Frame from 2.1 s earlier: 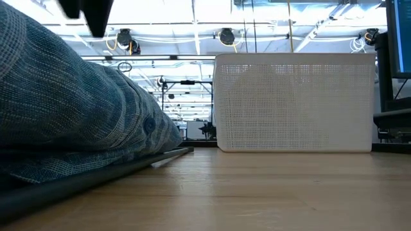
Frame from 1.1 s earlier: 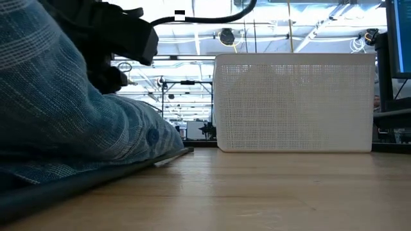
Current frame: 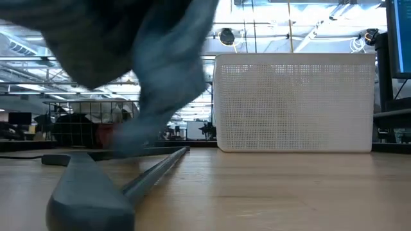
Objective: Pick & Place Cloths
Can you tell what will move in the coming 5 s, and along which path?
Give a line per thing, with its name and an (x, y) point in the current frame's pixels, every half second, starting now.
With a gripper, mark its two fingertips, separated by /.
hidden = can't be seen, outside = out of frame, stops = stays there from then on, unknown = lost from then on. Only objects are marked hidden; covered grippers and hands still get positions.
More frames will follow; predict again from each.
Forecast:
blue plaid shirt: (132, 35) hidden hidden hidden hidden hidden hidden (304, 4) (292, 5) (315, 0) hidden
robot's left gripper: (123, 18)/(122, 15) outside outside outside outside outside outside outside outside outside outside

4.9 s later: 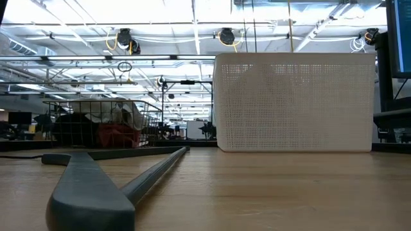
blue plaid shirt: hidden hidden hidden hidden hidden hidden hidden hidden (283, 33) (284, 51) hidden
robot's right gripper: outside outside outside outside outside outside outside outside (281, 1)/(282, 1) (281, 42)/(282, 41) (286, 80)/(287, 80)

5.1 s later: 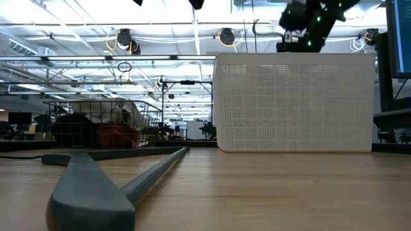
robot's left gripper: outside outside outside outside outside outside outside (120, 8)/outside (109, 14)/(101, 2) (107, 21)/(99, 10) (108, 25)/(101, 15)
robot's right gripper: (289, 88)/(290, 88) (289, 102)/(291, 101) (289, 99)/(293, 95) (285, 60)/(292, 59) (287, 18)/(288, 25) (307, 7)/(304, 18) (313, 2)/(309, 14) (320, 4)/(315, 17) outside/(344, 9) (393, 3)/(367, 25) (361, 59)/(346, 72)

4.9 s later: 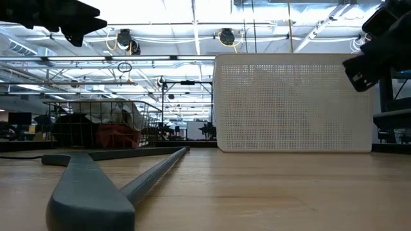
robot's left gripper: (108, 24)/(101, 14) (111, 40)/(104, 31) (110, 56)/(103, 48) (105, 57)/(98, 50) (103, 62)/(96, 55) stops
robot's right gripper: (364, 52)/(348, 66) (349, 73)/(338, 83) (351, 76)/(338, 84) stops

